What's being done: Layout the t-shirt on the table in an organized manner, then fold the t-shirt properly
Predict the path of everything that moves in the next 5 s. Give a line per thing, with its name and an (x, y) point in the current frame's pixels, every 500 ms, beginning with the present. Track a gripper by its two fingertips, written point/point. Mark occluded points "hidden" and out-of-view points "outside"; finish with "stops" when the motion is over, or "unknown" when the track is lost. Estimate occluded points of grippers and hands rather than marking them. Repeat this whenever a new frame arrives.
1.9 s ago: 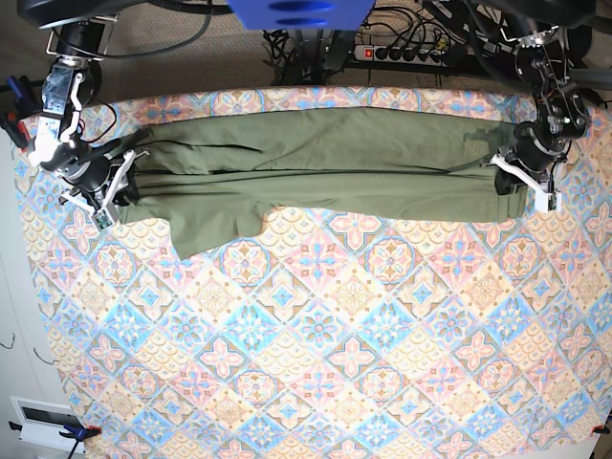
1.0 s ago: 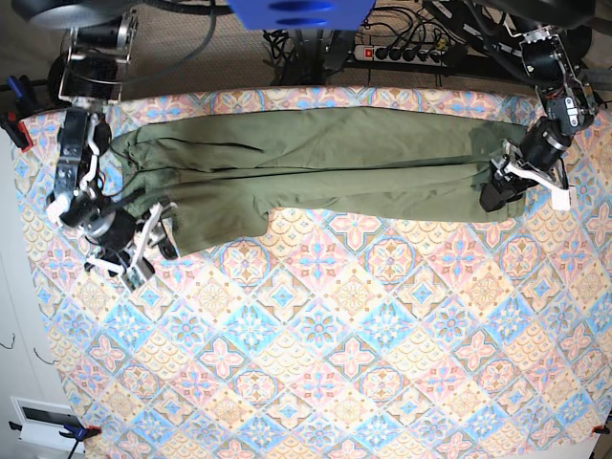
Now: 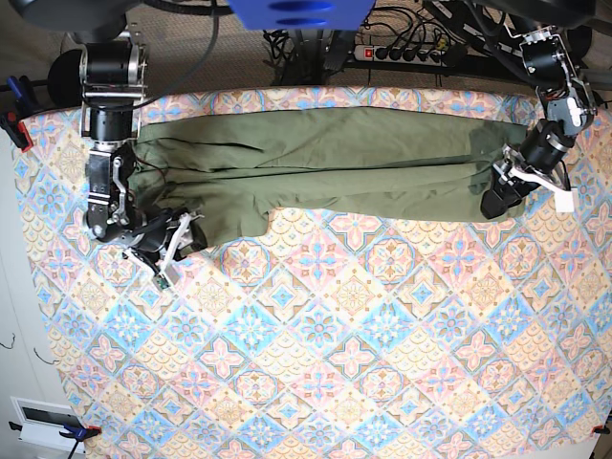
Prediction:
olive green t-shirt: (311, 170) (312, 169) (320, 166) (323, 164) (323, 164) (328, 165) (353, 165) (380, 169) (370, 174) (352, 174) (351, 173)
robot's left gripper: (497, 202)/(481, 209) (497, 200)/(482, 208) (497, 199)/(482, 207) (497, 199)/(482, 207) (542, 194)/(519, 198) (530, 173)/(501, 178) (479, 174)/(471, 175) (547, 179)/(545, 180) (501, 184)/(498, 184) (449, 176)/(446, 177) (438, 175)/(424, 176)
robot's right gripper: (200, 233)/(183, 241) (205, 237)/(204, 238) (225, 170)/(224, 171) (241, 127)/(237, 132) (234, 132)/(218, 149) (239, 144)/(223, 160) (237, 143)/(221, 160) (231, 149)/(215, 165) (223, 156)/(206, 171) (212, 160)/(195, 175) (212, 161)/(195, 175)

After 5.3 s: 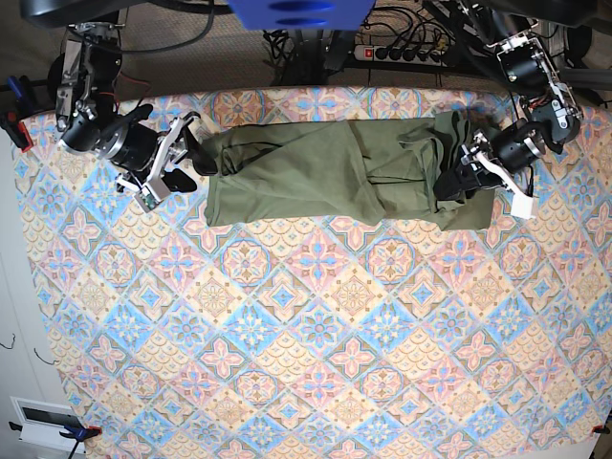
olive green t-shirt: (350, 173) (349, 173) (347, 173) (347, 173) (347, 173) (347, 173) (348, 173) (349, 173) (312, 185) (286, 203) (300, 204)
robot's left gripper: (448, 186)/(435, 186) (446, 179)/(432, 181) (385, 191)/(373, 187) (491, 190)/(478, 191) (492, 181)/(478, 183) (491, 180)/(477, 181) (488, 173)/(476, 176) (489, 173)/(477, 176) (491, 180)/(479, 183) (486, 181)/(485, 181) (486, 174)/(486, 174)
robot's right gripper: (212, 161)/(195, 175) (212, 161)/(195, 176) (212, 161)/(195, 175) (232, 154)/(215, 170) (228, 171)/(197, 189) (228, 165)/(200, 174) (257, 164)/(230, 172) (261, 161)/(243, 167) (212, 185)/(209, 186) (179, 200)/(176, 200) (264, 221)/(261, 223)

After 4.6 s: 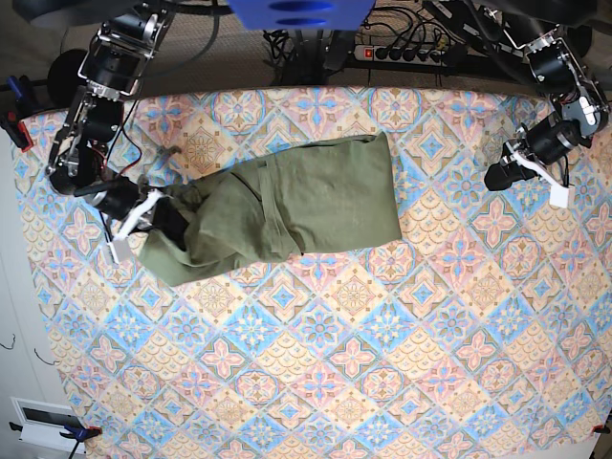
olive green t-shirt: (282, 207) (304, 204) (327, 201) (337, 199) stops
robot's left gripper: (486, 181)/(485, 181) (486, 174)/(486, 174) (480, 173)/(480, 173) (476, 171)/(475, 172) (468, 171)/(468, 171) (433, 163)/(432, 163) (430, 192)/(414, 192) (418, 198)/(407, 205) (404, 203)/(398, 206) (403, 245)/(402, 245) (413, 231)/(411, 232)
robot's right gripper: (184, 218)/(182, 218) (278, 216)/(275, 218) (325, 202)/(322, 205) (349, 175)/(345, 185) (368, 180)/(359, 207) (349, 198)/(343, 213) (352, 217)/(345, 234) (351, 216)/(345, 233) (352, 216)/(345, 233) (348, 221)/(341, 238) (342, 229)/(334, 245)

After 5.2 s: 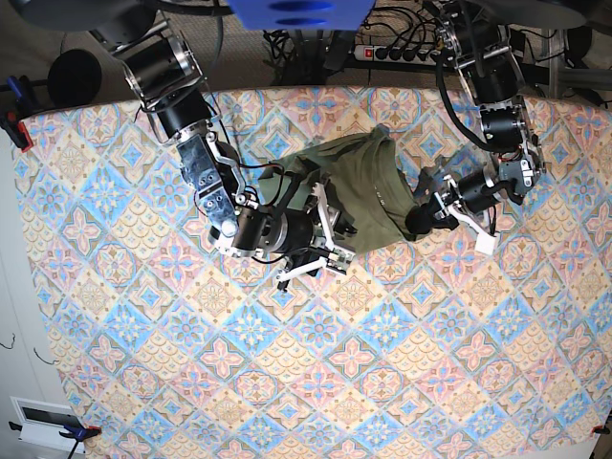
robot's left gripper: (413, 220)/(409, 223) (415, 197)/(400, 195) (344, 179)/(343, 179) (359, 151)/(358, 151) (364, 142)/(363, 141) (364, 162)/(363, 161) (331, 199)/(330, 199) (345, 181)/(345, 181) (350, 173)/(349, 172) (357, 137)/(357, 136) (363, 136)/(362, 136)
robot's right gripper: (342, 228)/(334, 244) (303, 224)/(295, 240) (278, 218)/(275, 224) (278, 214)/(275, 220) (264, 202)/(260, 207) (284, 209)/(280, 215) (285, 197)/(281, 202) (274, 178)/(271, 183) (286, 206)/(282, 212) (297, 264)/(293, 269) (307, 242)/(304, 247)

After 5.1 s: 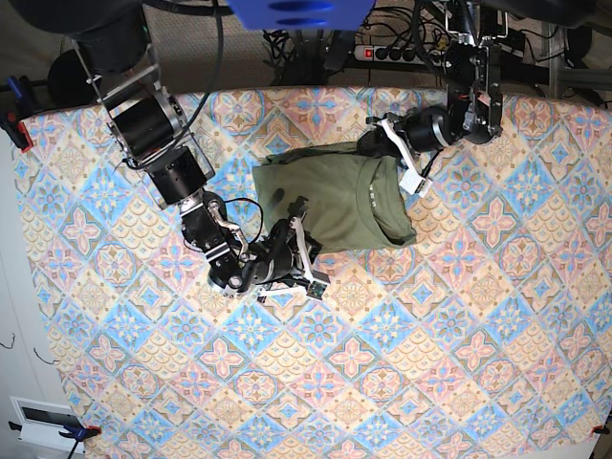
olive green t-shirt: (334, 199) (316, 203) (293, 212) (285, 220) (285, 220) (286, 217) (242, 226) (186, 238) (178, 239) (170, 240) (165, 240)
robot's left gripper: (366, 142)/(365, 142) (374, 187)/(373, 187) (340, 228)/(339, 228) (321, 270)/(321, 270) (424, 224)/(423, 225) (428, 180)/(427, 180) (429, 179)/(428, 179) (429, 179)/(428, 179) (422, 178)/(422, 178) (423, 159)/(422, 159) (472, 78)/(471, 78)
robot's right gripper: (305, 242)/(302, 247) (256, 221)/(255, 223) (212, 219)/(210, 221) (252, 188)/(250, 190) (322, 198)/(320, 200) (351, 182)/(349, 184) (302, 195)/(301, 196) (237, 209)/(235, 210) (211, 225)/(209, 227) (151, 183)/(148, 184) (99, 67)/(96, 67)

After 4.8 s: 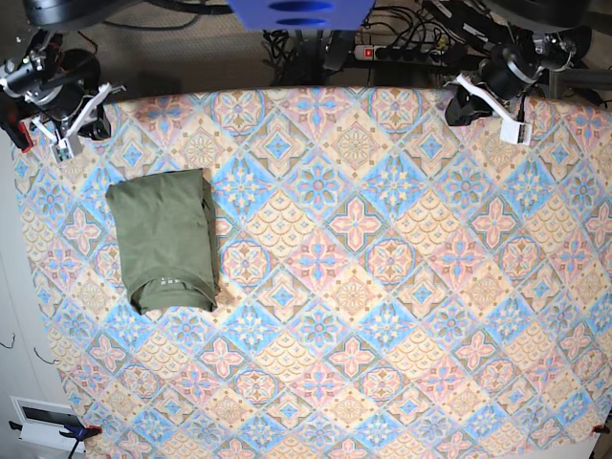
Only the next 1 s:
robot's left gripper: (444, 117)/(444, 117) (476, 33)/(476, 33) (423, 16)/(422, 16)
robot's right gripper: (108, 127)/(106, 128) outside outside

